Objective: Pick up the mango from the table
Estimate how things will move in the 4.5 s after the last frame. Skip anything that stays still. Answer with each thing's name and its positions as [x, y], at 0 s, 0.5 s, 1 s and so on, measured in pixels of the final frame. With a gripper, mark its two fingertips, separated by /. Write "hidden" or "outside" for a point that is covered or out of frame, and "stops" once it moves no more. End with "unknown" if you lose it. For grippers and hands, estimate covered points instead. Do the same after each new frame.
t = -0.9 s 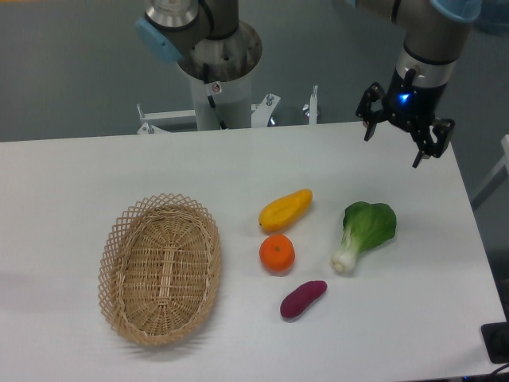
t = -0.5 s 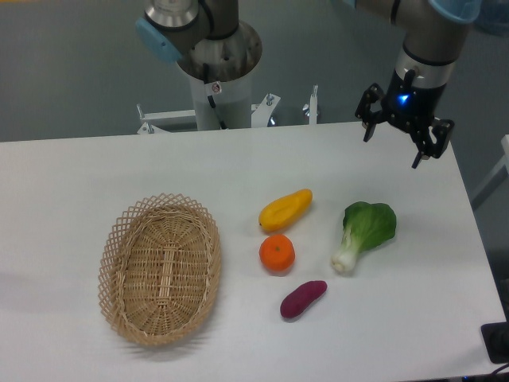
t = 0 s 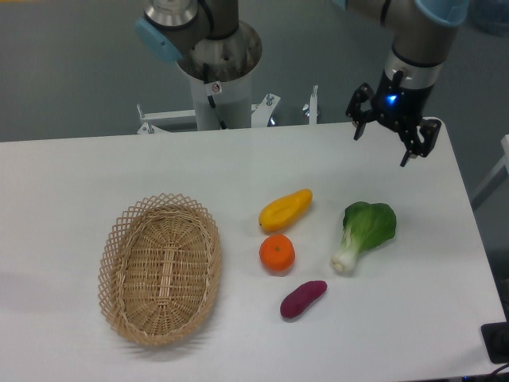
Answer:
yellow mango: [285, 210] [285, 210] [285, 210] [285, 210] [285, 210] [285, 210] [285, 210] [293, 210] [313, 223] [333, 233]
gripper: [402, 162]/[360, 138] [366, 167]/[328, 145] [323, 190]/[289, 168] [310, 211]/[281, 185] [302, 224]/[274, 197] [296, 221]/[269, 194] [290, 221]/[270, 204] [295, 221]/[279, 208] [321, 229]/[300, 216] [347, 240]/[320, 230]

